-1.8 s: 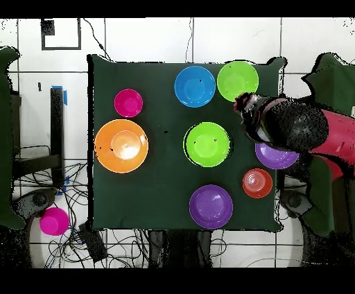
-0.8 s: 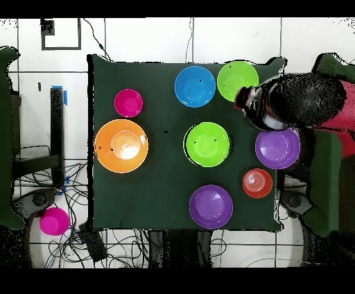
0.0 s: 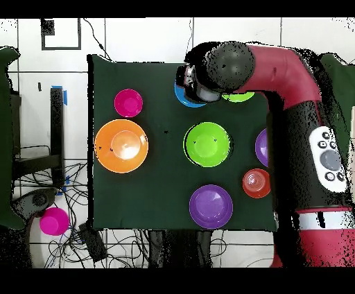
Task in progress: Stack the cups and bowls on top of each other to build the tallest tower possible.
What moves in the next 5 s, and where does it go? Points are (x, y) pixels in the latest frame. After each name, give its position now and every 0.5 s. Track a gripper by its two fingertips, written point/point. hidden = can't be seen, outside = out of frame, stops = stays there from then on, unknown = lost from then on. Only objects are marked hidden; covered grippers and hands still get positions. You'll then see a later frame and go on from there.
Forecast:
gripper: (191, 81)/(204, 84) (183, 77)/(196, 80) (195, 67)/(208, 71) (190, 41)/(204, 46) (175, 34)/(188, 39) (184, 40)/(196, 44) (200, 35)/(212, 40) (209, 39)/(221, 43) (220, 41)/(232, 45) (230, 40)/(243, 44) (231, 41)/(244, 46)

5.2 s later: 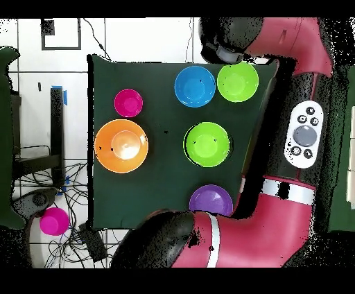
gripper: (228, 42)/(241, 47) (227, 43)/(240, 48) (230, 44)/(243, 49) (231, 45)/(244, 51) (230, 53)/(243, 59) (230, 56)/(242, 61) stops

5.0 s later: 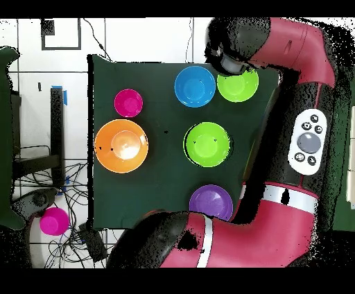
gripper: (230, 57)/(242, 62) (230, 57)/(242, 62) (228, 56)/(240, 62) (225, 61)/(237, 67) (224, 63)/(236, 69) (223, 64)/(236, 70) (224, 61)/(236, 67) (226, 58)/(238, 64) (227, 59)/(240, 65) (223, 60)/(235, 66) (210, 63)/(222, 68)

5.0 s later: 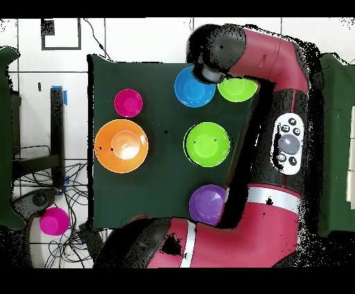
gripper: (210, 63)/(221, 69) (206, 65)/(218, 71) (208, 59)/(219, 64) (207, 56)/(218, 61) (210, 56)/(221, 61) (211, 61)/(221, 66) (202, 71)/(212, 77) (201, 80)/(210, 85) (199, 85)/(208, 90) (198, 90)/(207, 95) (204, 86)/(213, 91)

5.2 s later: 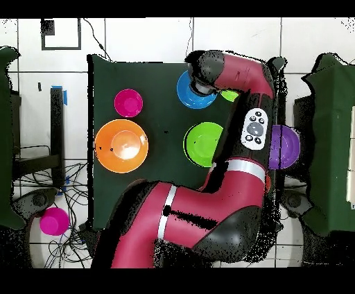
gripper: (205, 84)/(215, 89) (211, 73)/(221, 79) (217, 74)/(227, 79) (217, 79)/(227, 84) (215, 92)/(224, 98) (214, 100)/(223, 106) (215, 96)/(224, 101) (215, 92)/(224, 98) (211, 89)/(220, 96) (207, 88)/(217, 93) (206, 86)/(215, 92)

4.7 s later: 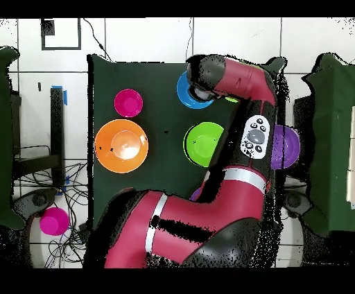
blue bowl: (197, 88) (197, 88) (199, 93) stops
gripper: (207, 87)/(216, 93) (205, 87)/(214, 93) (202, 93)/(211, 98) (202, 95)/(211, 100) (211, 88)/(221, 93) (216, 80)/(226, 85) (217, 82)/(226, 88) (216, 93)/(225, 98) (216, 107)/(225, 113) (219, 105)/(228, 111) (222, 90)/(231, 95)

